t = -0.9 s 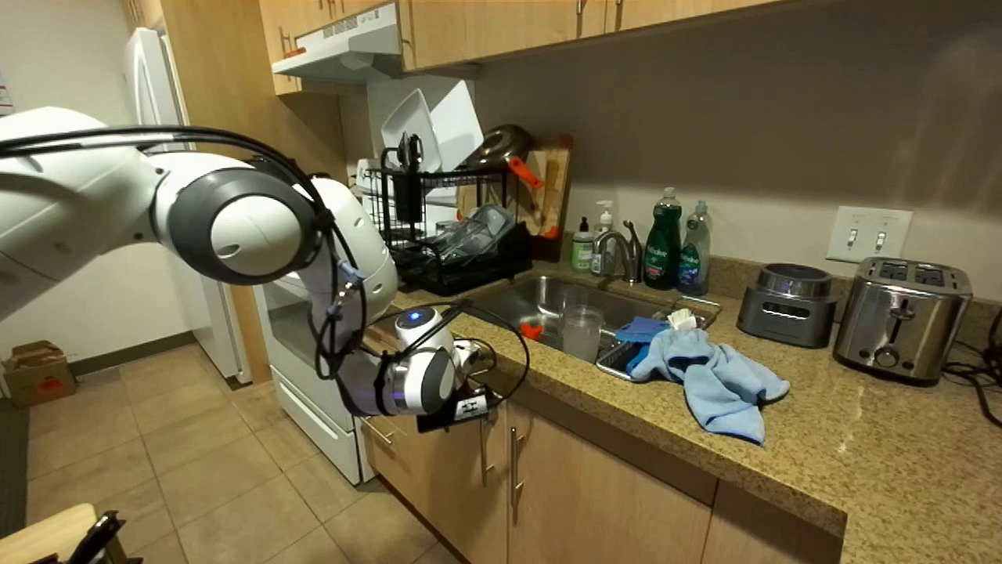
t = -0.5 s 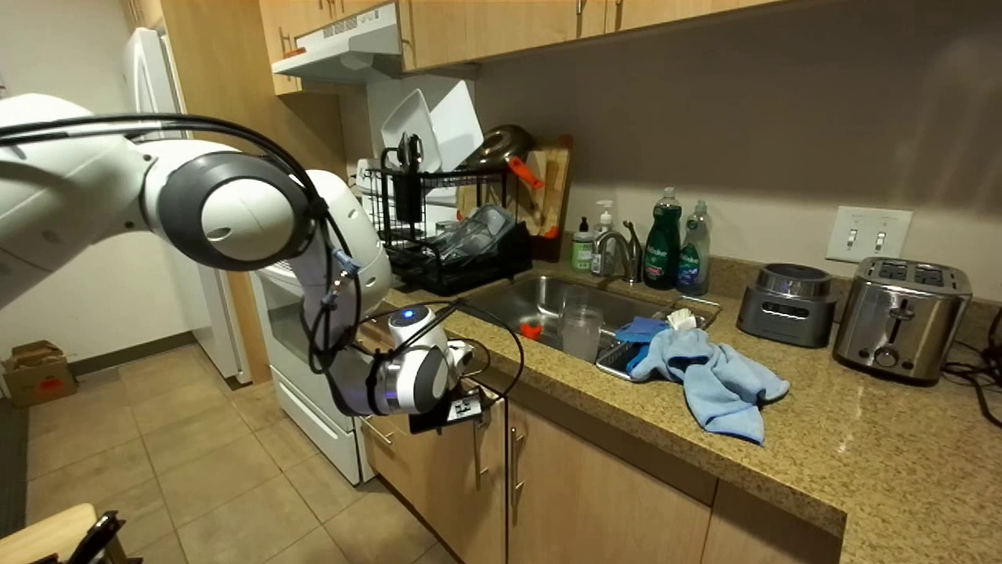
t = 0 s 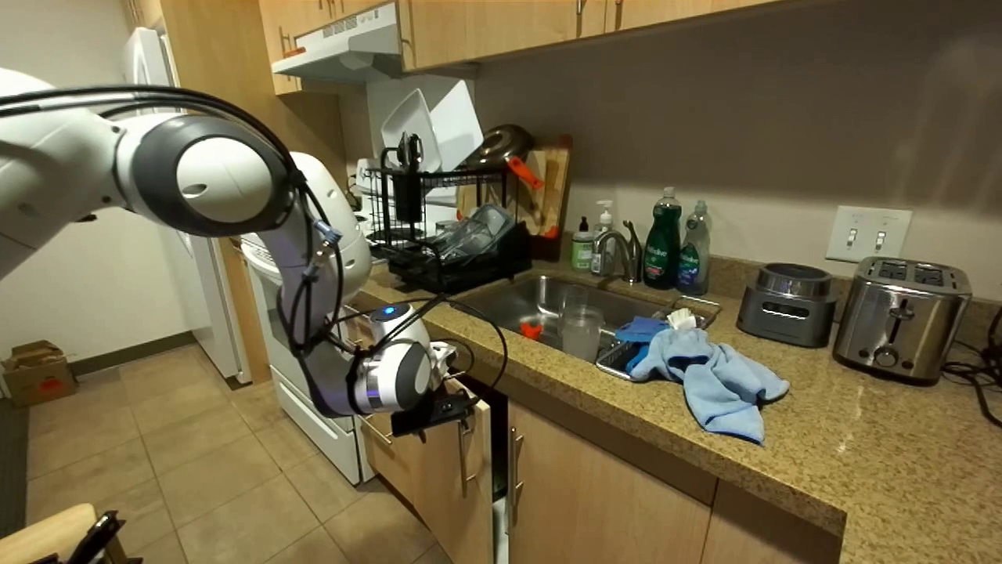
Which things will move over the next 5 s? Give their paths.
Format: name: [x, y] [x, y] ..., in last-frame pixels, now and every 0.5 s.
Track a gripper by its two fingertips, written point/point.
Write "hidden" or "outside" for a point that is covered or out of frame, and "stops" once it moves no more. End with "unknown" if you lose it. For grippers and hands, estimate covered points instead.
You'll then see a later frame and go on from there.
wooden cabinet door: [454, 468] [450, 470] [447, 470] [440, 471] [427, 469] [413, 467] [400, 465] [391, 465] [382, 464] [372, 463] [363, 462]
gripper: [465, 427]/[427, 439] [456, 431]/[418, 443] [452, 433]/[412, 444] [443, 432]/[404, 443] [431, 428]/[393, 439] [410, 421]/[372, 434] [389, 421]/[352, 437] [374, 423]/[336, 440] [362, 423]/[324, 440] [347, 424]/[309, 439] [328, 426]/[290, 438]

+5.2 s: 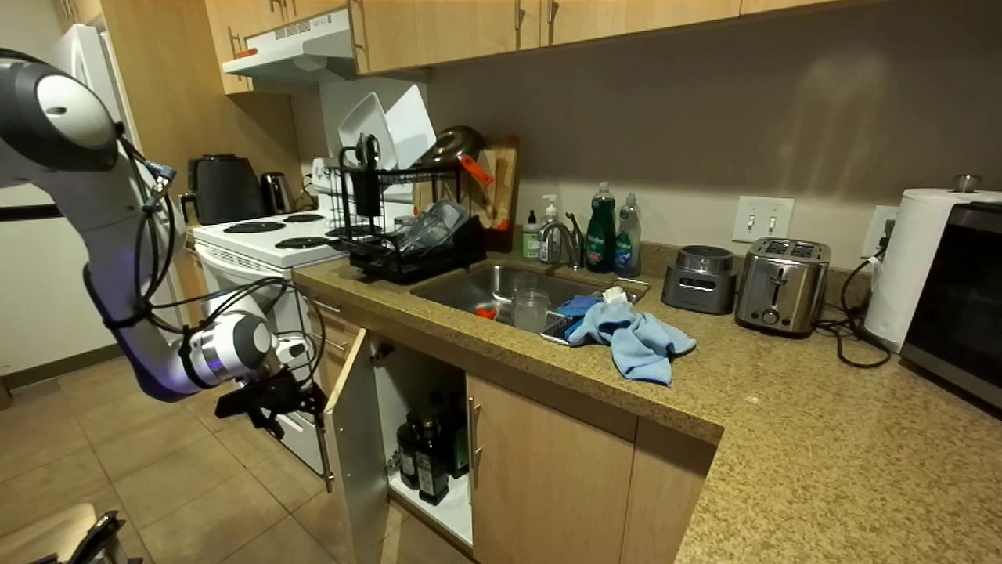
wooden cabinet door: [360, 462] [348, 461] [338, 459] [326, 455] [312, 447] [306, 444] stops
gripper: [321, 426]/[283, 437] [301, 426]/[265, 434] [285, 424]/[252, 430] [270, 419]/[239, 427] [219, 386]/[190, 401] [219, 368]/[193, 384] [266, 352]/[243, 364] [330, 354]/[310, 359] [376, 381]/[353, 376] [401, 397]/[374, 384] [387, 406]/[354, 394]

